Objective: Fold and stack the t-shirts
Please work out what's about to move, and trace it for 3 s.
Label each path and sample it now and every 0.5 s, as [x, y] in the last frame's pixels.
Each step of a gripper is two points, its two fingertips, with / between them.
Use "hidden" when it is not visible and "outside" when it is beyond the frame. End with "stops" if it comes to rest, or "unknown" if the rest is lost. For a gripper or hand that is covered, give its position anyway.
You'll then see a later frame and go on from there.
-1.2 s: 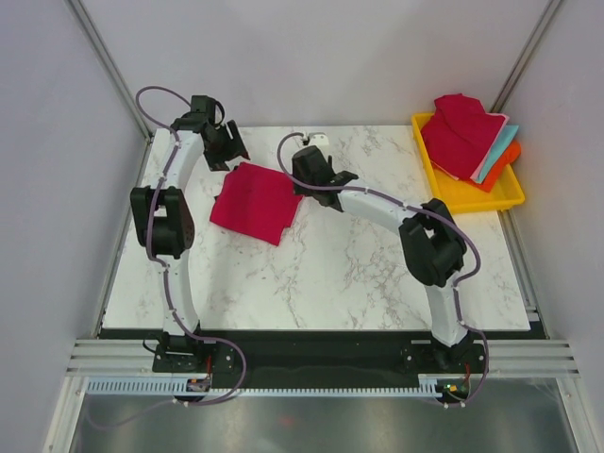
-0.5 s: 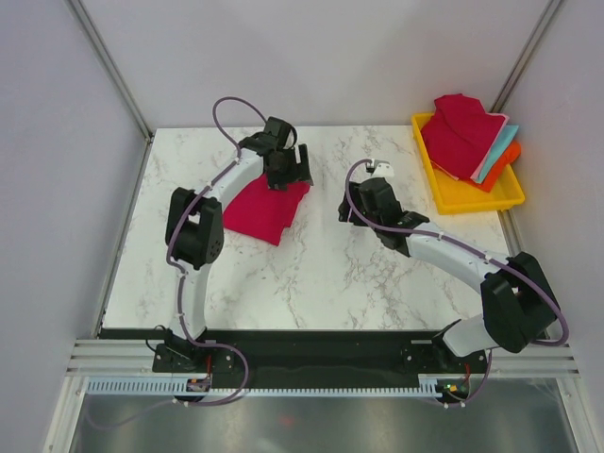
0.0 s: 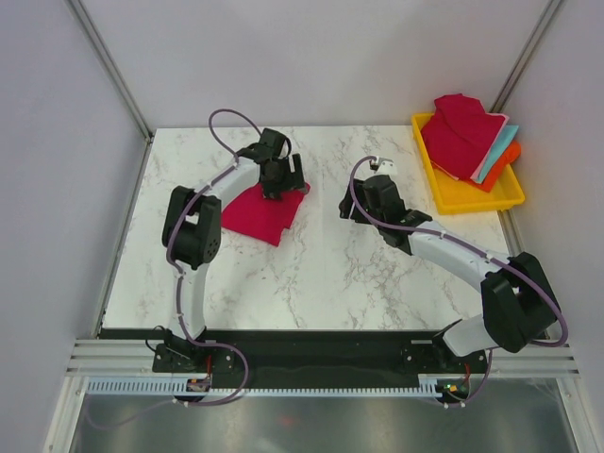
folded red t-shirt: [259, 203] [258, 203] [248, 202] [223, 200] [199, 202] stops
robot's left gripper: [282, 198]/[305, 191] [255, 191]/[281, 185] [248, 201]/[272, 197] [209, 200]/[233, 192] [190, 201]/[215, 188] [241, 194]/[267, 181] [259, 221]/[282, 212]
robot's right gripper: [341, 205]/[361, 208] [341, 205]/[360, 208] [341, 205]/[360, 208] [342, 204]/[361, 207] [345, 201]/[366, 206] [372, 196]/[399, 202] [384, 217]/[413, 223]

